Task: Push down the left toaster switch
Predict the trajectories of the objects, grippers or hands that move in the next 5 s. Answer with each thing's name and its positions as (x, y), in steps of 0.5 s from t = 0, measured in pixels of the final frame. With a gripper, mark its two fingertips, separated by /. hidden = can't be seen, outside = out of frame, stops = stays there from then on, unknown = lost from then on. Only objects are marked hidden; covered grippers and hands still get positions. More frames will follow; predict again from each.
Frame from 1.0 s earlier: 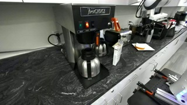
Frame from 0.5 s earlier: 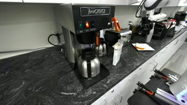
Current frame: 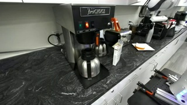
black robot gripper: (137, 32)/(143, 33) (135, 32)/(138, 33) (132, 32)/(134, 33) (130, 32)/(131, 33) (128, 33)/(129, 33) (126, 33)/(127, 33) (125, 33)/(126, 33) (124, 34)/(125, 34) stops

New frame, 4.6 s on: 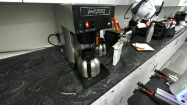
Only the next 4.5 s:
black toaster lever: (124, 37) (124, 37) (124, 38) (124, 39) (124, 40) (124, 41) stops
black robot gripper: (124, 34)/(125, 34) (123, 36)/(124, 36) (123, 37)/(124, 37) (123, 38)/(125, 39) (124, 39)/(125, 40) (123, 40)/(125, 41) stops

